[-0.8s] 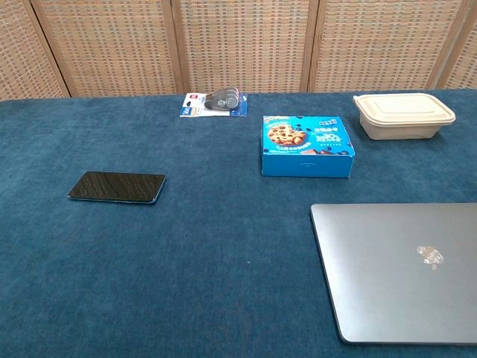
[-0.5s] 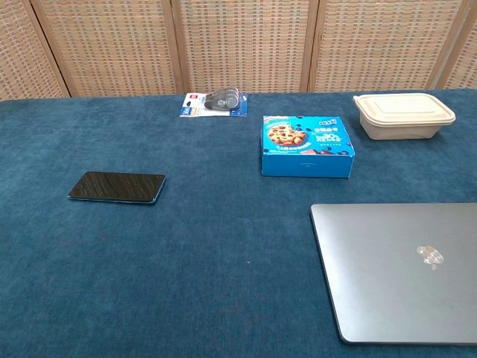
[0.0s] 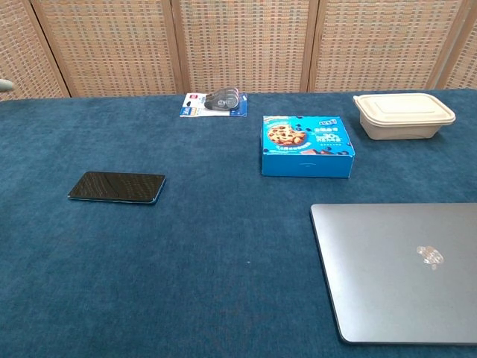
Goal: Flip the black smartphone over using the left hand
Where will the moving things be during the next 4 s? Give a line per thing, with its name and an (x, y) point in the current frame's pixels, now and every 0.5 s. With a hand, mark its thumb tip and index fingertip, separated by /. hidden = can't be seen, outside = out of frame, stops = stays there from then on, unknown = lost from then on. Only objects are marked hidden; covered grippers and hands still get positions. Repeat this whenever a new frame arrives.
smartphone with black screen and blue back: (117, 187) (117, 187) (117, 187) (117, 187) (114, 188) (122, 169) (132, 157) (135, 160) (135, 160)
left robot hand: (0, 149)/(13, 87) (60, 185)/(80, 125) (102, 205)/(126, 148) (112, 204)/(133, 158) (109, 202)/(128, 177) (118, 174)/(139, 130) (124, 149)/(146, 85) (72, 116)/(87, 48) (0, 78)/(6, 11)

